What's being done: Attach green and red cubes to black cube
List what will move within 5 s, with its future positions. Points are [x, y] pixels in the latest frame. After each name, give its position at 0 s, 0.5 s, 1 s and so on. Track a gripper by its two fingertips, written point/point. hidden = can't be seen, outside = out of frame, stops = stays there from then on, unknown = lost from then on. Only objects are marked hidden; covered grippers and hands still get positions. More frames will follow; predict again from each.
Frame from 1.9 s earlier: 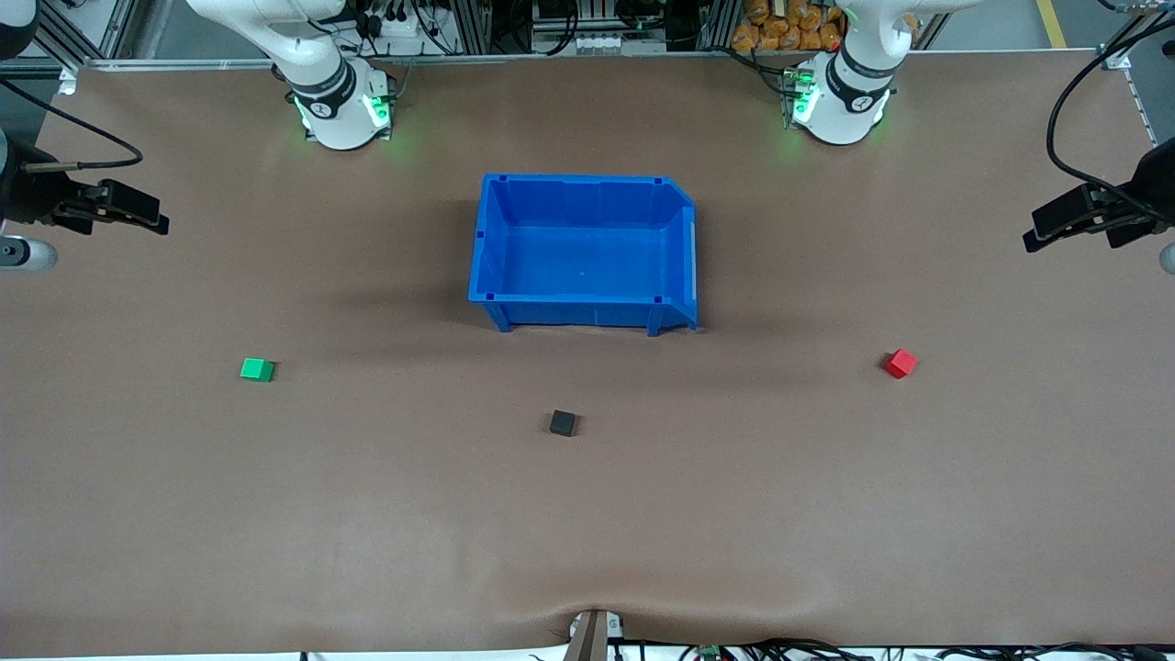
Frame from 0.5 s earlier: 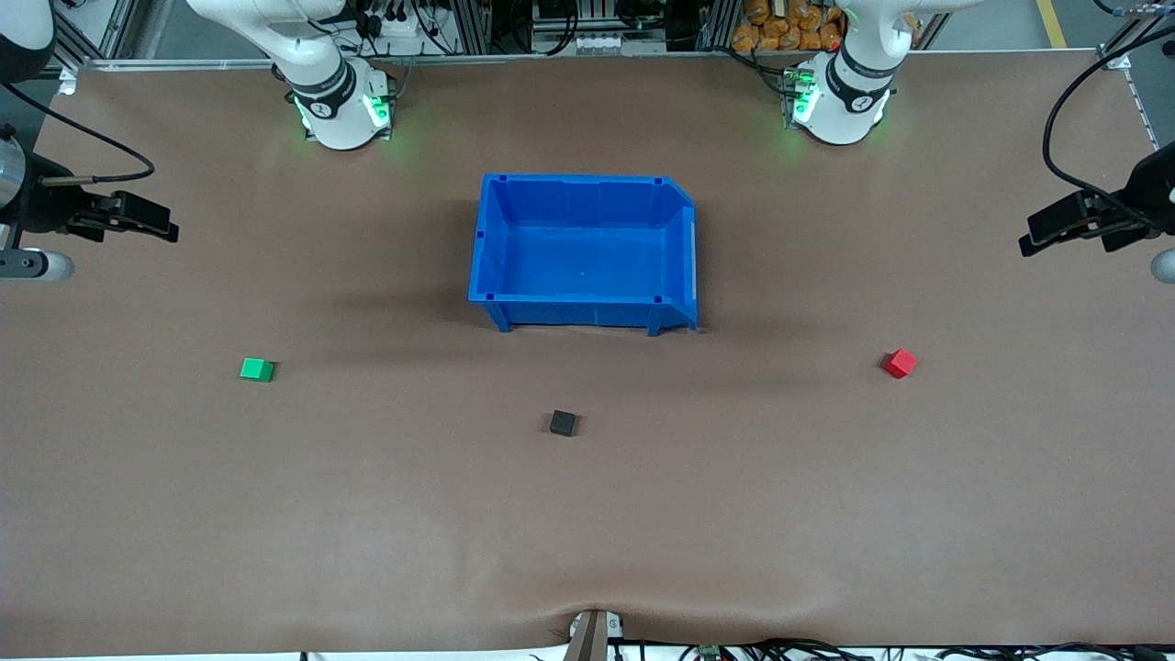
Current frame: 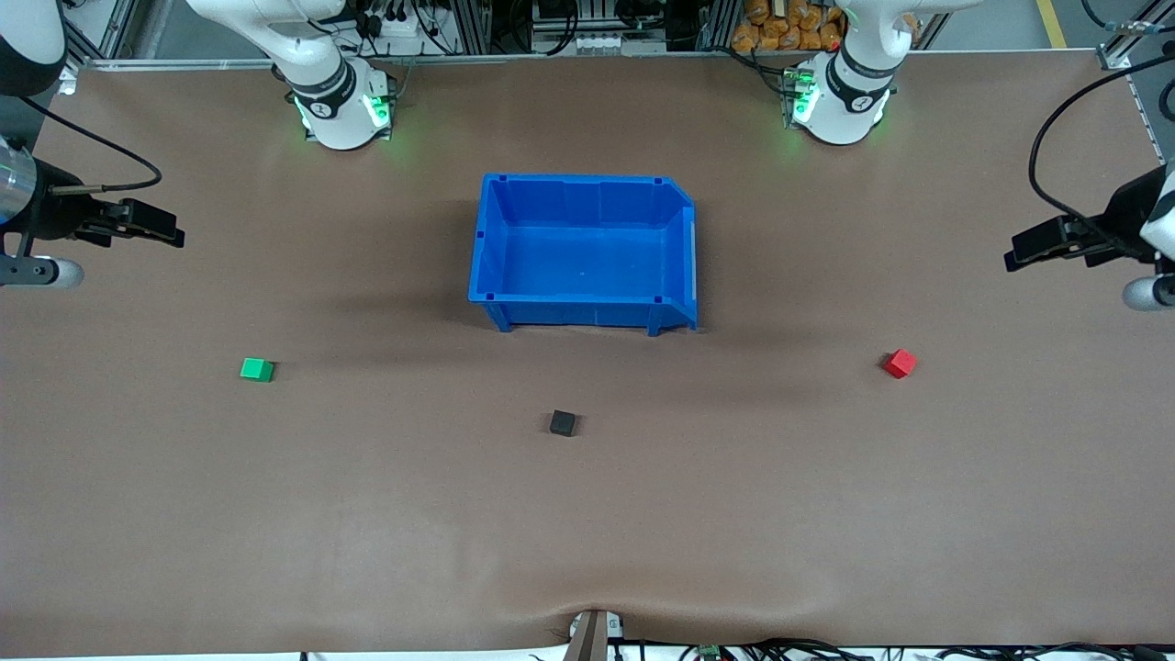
robot's left gripper: [1014, 264]/[1089, 258] [1003, 283]/[1075, 277] [987, 306]/[1053, 299] [900, 374]/[957, 371] [889, 378]/[943, 375] [877, 369]/[929, 376] [881, 360]/[930, 378] [892, 357]/[939, 377] [890, 359]/[925, 375] [880, 356]/[916, 373] [889, 361]/[907, 371]
robot's right gripper: [114, 240]/[181, 239] [116, 246]/[183, 246] [130, 286]/[191, 285] [167, 332]/[222, 331] [190, 372]/[241, 368] [215, 381]/[263, 377] [233, 384]/[279, 381] [232, 382]/[278, 379] [234, 376]/[280, 373] stops

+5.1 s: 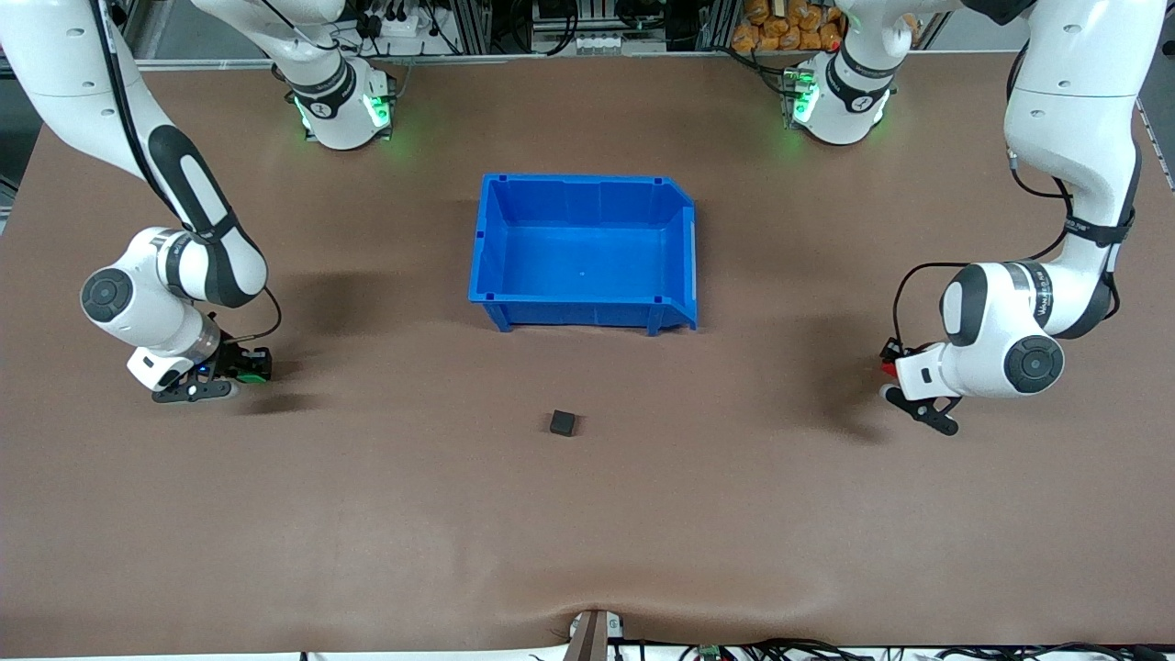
green cube: [250, 371] [248, 373] [286, 394] [325, 415] [356, 435] [362, 446] hidden hidden hidden hidden hidden
red cube: [894, 365] [903, 374] [867, 386] [829, 397] [787, 406] [734, 410] [701, 418] [672, 421] [643, 425] [617, 428] [608, 428]
robot's left gripper: [889, 361]/[908, 371] [898, 370]/[917, 379] [890, 391]/[909, 396] [870, 405]/[887, 399] [784, 414]/[797, 399] [728, 418]/[739, 401] [691, 429]/[700, 410] [667, 444]/[673, 423] [645, 448]/[649, 427] [616, 436]/[619, 416] [606, 437]/[609, 417]
robot's right gripper: [244, 377]/[266, 374] [243, 378]/[262, 374] [243, 396]/[261, 384] [312, 428]/[327, 409] [355, 451]/[368, 429] [365, 462]/[374, 439] [409, 464]/[417, 440] [436, 446]/[445, 423] [439, 447]/[446, 425] [447, 446]/[453, 424] [452, 441]/[459, 420]

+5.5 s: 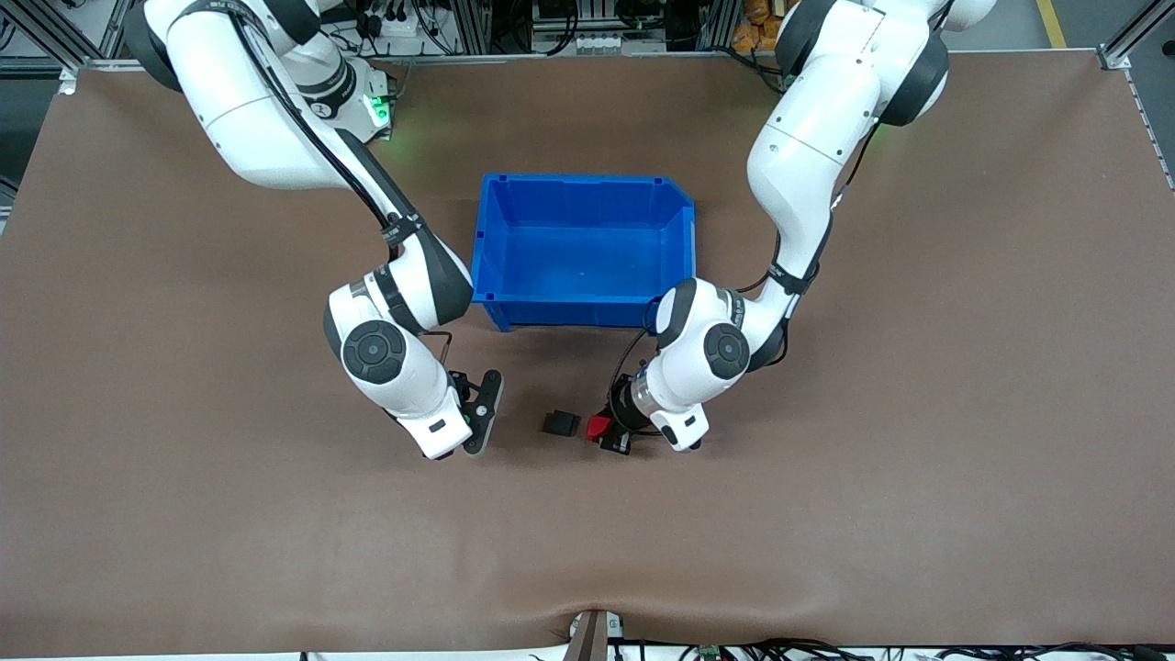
robot's left gripper: [599, 436]/[601, 416] [595, 435]/[596, 416] [592, 434]/[593, 414] [591, 433]/[591, 413] [592, 435]/[593, 415] [595, 448]/[597, 401] [608, 454]/[614, 406] [668, 456]/[685, 409] [737, 454]/[770, 414] [819, 460]/[862, 426] [878, 443]/[928, 413]
robot's right gripper: [458, 439]/[464, 418] [458, 439]/[464, 418] [458, 439]/[464, 418] [458, 439]/[464, 418] [460, 442]/[467, 420] [473, 442]/[481, 421] [501, 435]/[509, 415] [536, 434]/[543, 414] [545, 437]/[553, 418] [547, 448]/[560, 413] [537, 459]/[555, 414]

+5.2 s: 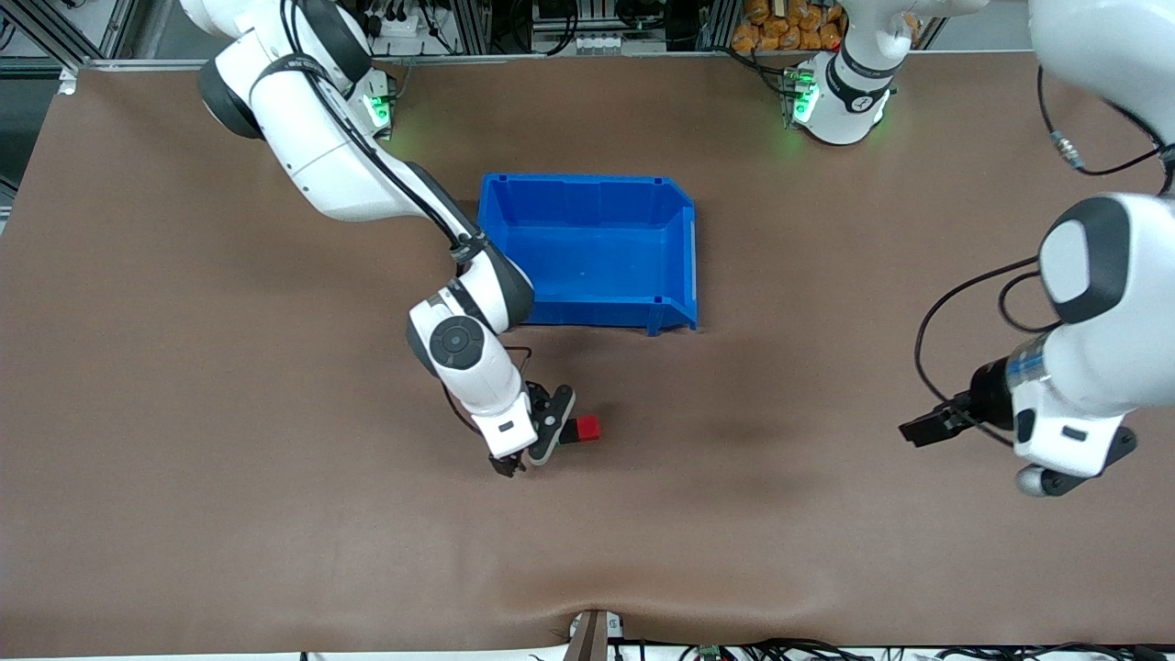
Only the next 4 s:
robot's left gripper: [912, 431]/[964, 401] [1020, 348]/[1091, 325] [1070, 273]/[1152, 257] [1057, 259]/[1141, 256] [1052, 213]/[1133, 209] [1078, 223]/[1160, 217] [1083, 232]/[1167, 226] [1071, 229]/[1153, 223] [1069, 229]/[1150, 223]
robot's right gripper: [521, 466]/[542, 421] [469, 462]/[497, 416] [384, 448]/[428, 404] [267, 393]/[329, 356] [143, 285]/[215, 264] [136, 240]/[211, 238] [80, 241]/[157, 237] [94, 240]/[168, 233] [97, 236]/[170, 228]

